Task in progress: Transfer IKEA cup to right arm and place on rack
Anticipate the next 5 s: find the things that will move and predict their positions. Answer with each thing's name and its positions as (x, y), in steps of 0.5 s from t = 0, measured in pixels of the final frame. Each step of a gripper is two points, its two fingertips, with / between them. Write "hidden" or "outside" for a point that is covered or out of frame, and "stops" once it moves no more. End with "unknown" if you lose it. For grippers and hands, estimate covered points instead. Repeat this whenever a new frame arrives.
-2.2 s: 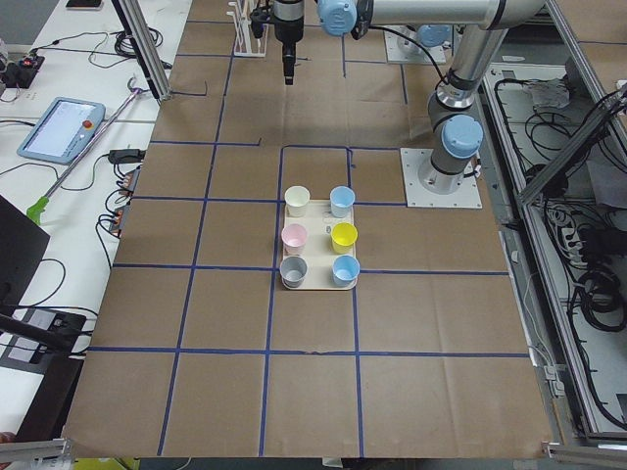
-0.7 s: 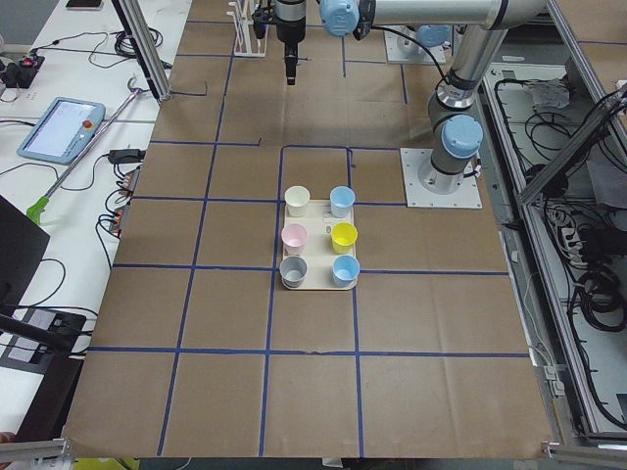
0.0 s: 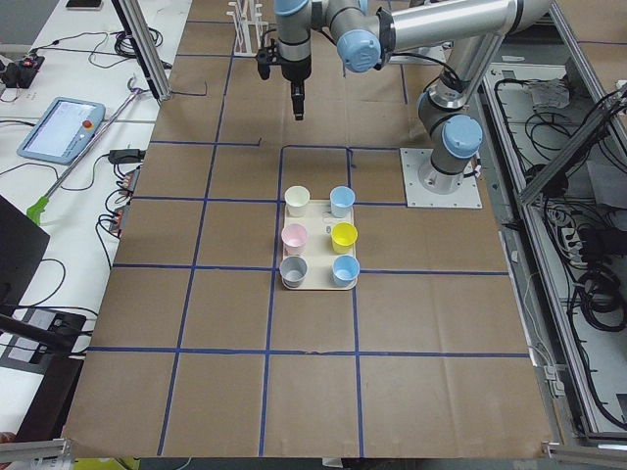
cream cup: (297, 201) (297, 201) (297, 201) (297, 201) (297, 201) (297, 201) (299, 201) (288, 181) (277, 158) (264, 135) (251, 111)
robot's left gripper: (300, 120)/(299, 99) (308, 156)/(307, 132) (303, 178)/(302, 154) (301, 193)/(301, 170) (301, 199)/(301, 176) (302, 201)/(301, 181) (301, 194)/(301, 189) (296, 187)/(296, 186) (284, 158)/(284, 158) (261, 123)/(261, 122) (232, 96)/(232, 95)

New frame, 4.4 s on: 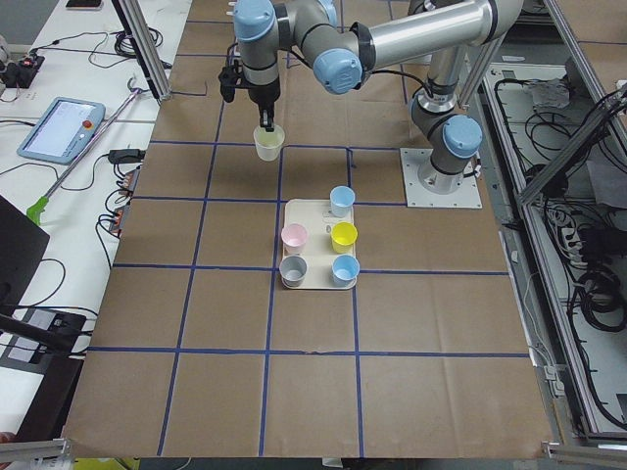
cream cup: (268, 142) (255, 118) (241, 94) (230, 70) (246, 47) (249, 49) (254, 43) (256, 39) stops
robot's left gripper: (271, 132)/(271, 131) (237, 103)/(237, 102) (228, 81)/(228, 80) (244, 61)/(244, 60) (258, 39)/(258, 39) (260, 42)/(260, 42) (265, 35)/(265, 35) (268, 31)/(269, 31) stops
robot's right gripper: outside outside (296, 5)/(294, 5) (291, 2)/(291, 12) (280, 2)/(285, 16) outside/(282, 17) outside/(277, 16) outside/(271, 21) (260, 12)/(271, 34) (258, 18)/(270, 40) (254, 24)/(266, 45)

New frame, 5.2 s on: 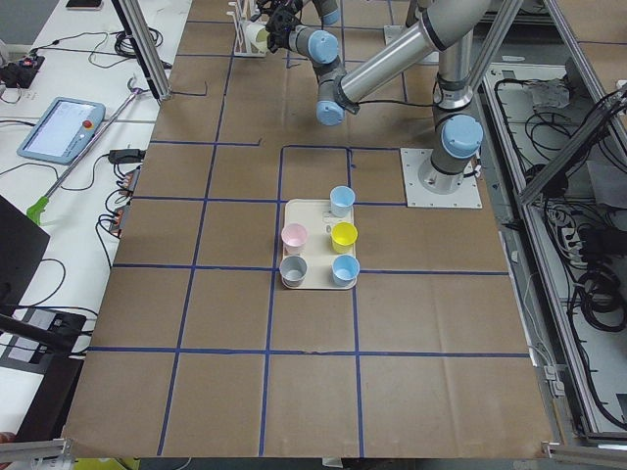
robot's left gripper: (269, 30)/(269, 29) (269, 30)/(269, 29) (269, 29)/(269, 29) (269, 29)/(269, 28) (269, 29)/(269, 28) (269, 28)/(269, 28) (268, 28)/(269, 27) (268, 28)/(269, 27) (268, 28)/(269, 27) (264, 35)/(274, 17) (263, 38)/(275, 15)

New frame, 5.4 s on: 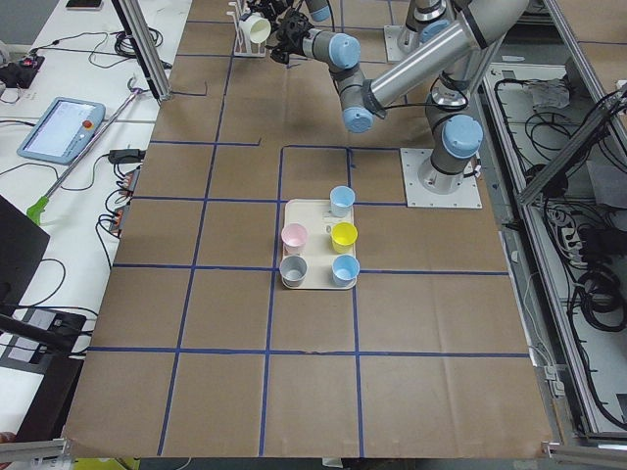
cream cup: (256, 27) (247, 15) (241, 6) hidden hidden hidden hidden (225, 2) (228, 5) (230, 10) (231, 18)
robot's left gripper: (268, 47)/(279, 23) (262, 64)/(268, 37) (256, 79)/(254, 52) (266, 76)/(263, 53) (277, 78)/(276, 57) (294, 84)/(292, 64) (301, 86)/(300, 66) (317, 122)/(317, 99) (337, 157)/(336, 133) (342, 170)/(342, 147) (341, 186)/(339, 164)
robot's right gripper: (243, 22)/(252, 38) (236, 8)/(240, 19) outside outside outside outside outside (218, 0)/outside (221, 5)/outside (223, 8)/outside (222, 4)/outside

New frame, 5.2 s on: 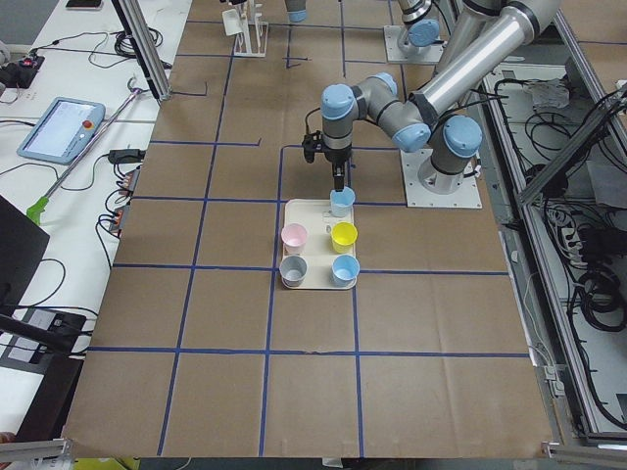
light blue cup: (342, 201) (342, 201) (342, 202) (342, 203) (316, 187) (283, 166) (254, 143) (237, 110) (221, 77) (223, 57) (229, 39)
robot's left gripper: (338, 192)/(337, 170) (342, 199)/(340, 177) (345, 202)/(344, 183) (344, 195)/(343, 193) (327, 186)/(327, 185) (289, 154)/(289, 153) (244, 123)/(244, 123) (226, 88)/(226, 87) (229, 72)/(229, 71) (233, 56)/(233, 55) (240, 34)/(240, 33)
robot's right gripper: outside outside outside outside outside/(240, 1) outside/(246, 13) outside/(259, 17) stops

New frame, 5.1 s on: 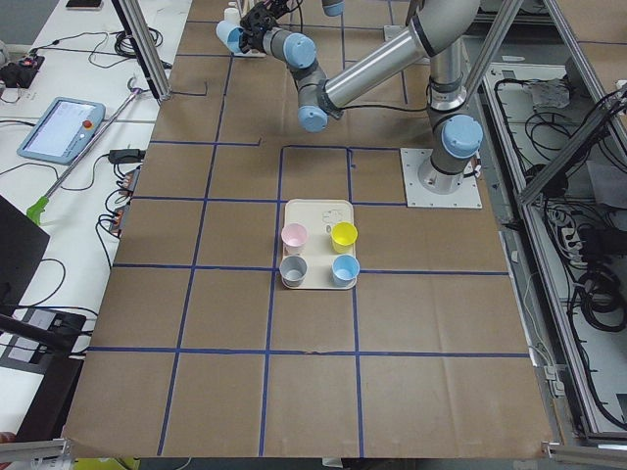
light blue cup: (230, 36) (243, 27) stops
robot's left gripper: (242, 31)/(242, 31) (253, 22)/(254, 21) (257, 23)/(258, 22) (259, 24)/(260, 24) (259, 23)/(259, 23) stops
robot's right gripper: outside/(261, 18) outside/(261, 19) (249, 3)/(259, 27) (246, 7)/(256, 31) (243, 11)/(253, 35) (241, 13)/(252, 38) (239, 14)/(249, 39) (237, 16)/(248, 39) (237, 17)/(246, 38) stops

